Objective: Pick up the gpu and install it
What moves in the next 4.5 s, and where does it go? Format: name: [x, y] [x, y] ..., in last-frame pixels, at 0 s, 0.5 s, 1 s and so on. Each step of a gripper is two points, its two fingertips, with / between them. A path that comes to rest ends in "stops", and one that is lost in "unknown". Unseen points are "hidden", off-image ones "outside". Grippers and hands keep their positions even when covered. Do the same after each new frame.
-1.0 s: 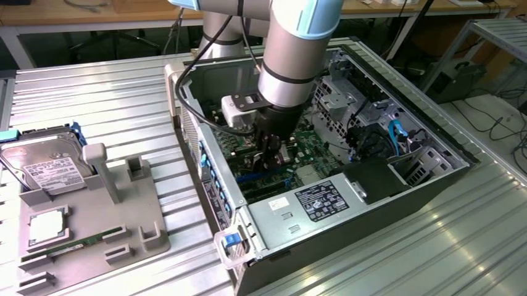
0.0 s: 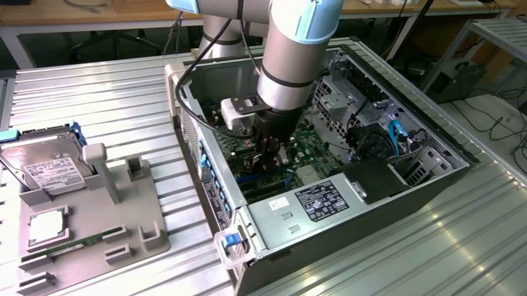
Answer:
gripper: [260, 164]/[263, 172] [259, 166]/[262, 173] [259, 165]/[263, 173] [259, 165]/[263, 172] [259, 166]/[262, 173] [258, 169]/[262, 176] [258, 169]/[262, 176] [258, 166]/[263, 176] [262, 152]/[268, 162] [265, 151]/[267, 156]

